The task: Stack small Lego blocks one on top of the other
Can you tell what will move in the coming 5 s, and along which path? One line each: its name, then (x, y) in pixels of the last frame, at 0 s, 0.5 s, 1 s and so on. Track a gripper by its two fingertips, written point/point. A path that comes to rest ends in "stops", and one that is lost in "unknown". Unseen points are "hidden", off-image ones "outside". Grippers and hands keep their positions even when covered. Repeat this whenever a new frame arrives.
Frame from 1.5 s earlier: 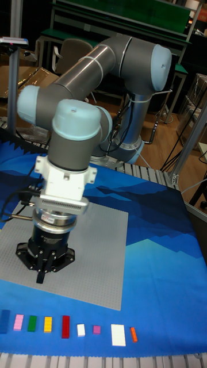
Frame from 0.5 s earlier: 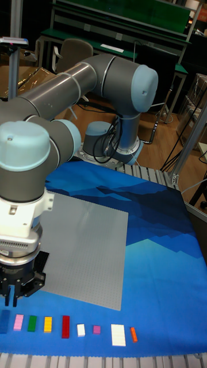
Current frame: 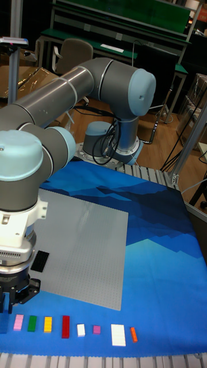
blue Lego brick: (4, 322) (4, 322) (4, 322) (4, 322) (4, 322) (4, 322) (5, 322) (5, 322) (6, 321) (6, 321) (11, 310)
black two-finger gripper: (1, 312)/(10, 313) (1, 316)/(10, 317) (0, 320)/(10, 321) (0, 322)/(10, 323) (0, 322)/(10, 323) (0, 322)/(10, 323) (0, 323)/(11, 323) (0, 323)/(12, 323) (1, 323)/(12, 323) (1, 323)/(12, 323) (6, 312)/(17, 312)

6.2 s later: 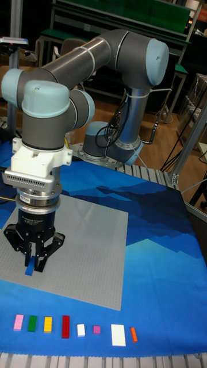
blue Lego brick: (31, 266) (34, 265) (37, 264) (40, 263) (39, 261) (39, 259) (38, 261) (37, 261) (36, 260) (37, 260) (39, 260)
black two-finger gripper: (27, 266)/(36, 267) (29, 265)/(39, 266) (32, 264)/(42, 265) (35, 263)/(44, 264) (35, 261)/(44, 262) (35, 259)/(43, 260) (34, 261)/(42, 262) (33, 261)/(41, 262) (32, 260)/(40, 262) (33, 260)/(41, 261) (34, 260)/(43, 261)

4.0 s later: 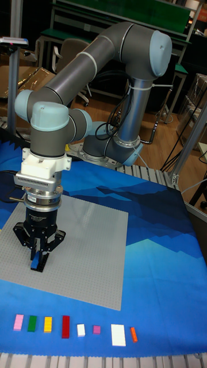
blue Lego brick: (36, 260) (37, 260) (39, 260) (39, 261) (39, 263) (38, 265) (37, 263) (37, 261) (39, 258) (41, 256) (42, 255)
black Lego plate: (40, 261) (40, 261) (40, 261) (40, 261) (40, 262) (40, 263) (39, 261) (40, 259) (41, 256) (43, 253) (43, 252)
gray Lego baseplate: (64, 247) (64, 247) (64, 247) (64, 247) (64, 248) (64, 248) (63, 247) (63, 245) (65, 243) (66, 240) (65, 239)
black two-finger gripper: (32, 260)/(40, 262) (33, 260)/(41, 261) (34, 260)/(43, 261) (35, 260)/(43, 262) (35, 262)/(43, 263) (34, 264)/(42, 265) (33, 262)/(41, 263) (34, 260)/(42, 261) (36, 257)/(44, 258) (37, 254)/(46, 256) (38, 253)/(46, 255)

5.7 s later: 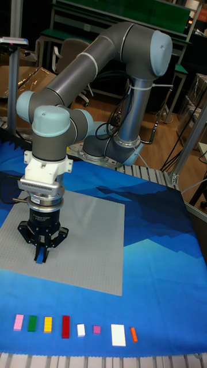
blue Lego brick: (40, 255) (40, 256) (41, 257) (42, 258) stops
black two-finger gripper: (37, 254)/(45, 255) (36, 255)/(44, 256) (34, 256)/(50, 257) (31, 256)/(55, 258) (35, 255)/(49, 256) (37, 253)/(44, 254) (39, 253)/(41, 253) (40, 254)/(42, 255) (41, 256)/(43, 256) (40, 256)/(43, 256) (41, 260)/(44, 260)

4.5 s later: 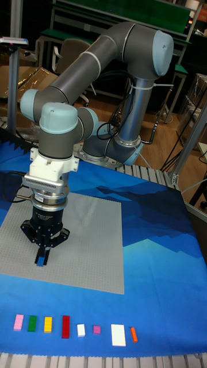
blue Lego brick: (42, 258) (42, 259) (42, 261) (42, 260) (41, 257) (41, 255) (41, 255) (41, 255) (41, 255) (41, 255) (38, 253)
black Lego plate: (43, 255) (43, 257) (43, 258) (43, 257) (42, 254) (42, 252) (42, 252) (42, 252) (42, 252) (42, 252) (40, 251)
black two-finger gripper: (40, 256)/(43, 256) (41, 260)/(44, 260) (42, 263)/(44, 264) (42, 260)/(45, 260) (42, 252)/(45, 252) (42, 246)/(45, 246) (41, 247)/(44, 247) (41, 249)/(44, 249) (41, 251)/(44, 251) (41, 253)/(43, 253) (38, 250)/(41, 251)

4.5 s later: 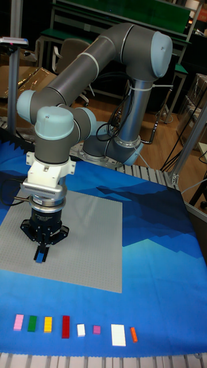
blue Lego brick: (41, 255) (38, 253) (36, 252) (34, 251) (34, 251) (34, 253) stops
black Lego plate: (42, 252) (40, 251) (37, 249) (36, 248) (36, 249) (36, 250) stops
black two-finger gripper: (41, 253)/(43, 253) (38, 250)/(41, 251) (36, 248)/(39, 248) (34, 248)/(37, 248) (33, 249)/(36, 249) (33, 245)/(35, 246) (33, 243)/(35, 244) (45, 247)/(48, 248) (57, 252)/(60, 253) (65, 252)/(68, 253) (67, 250)/(70, 251)

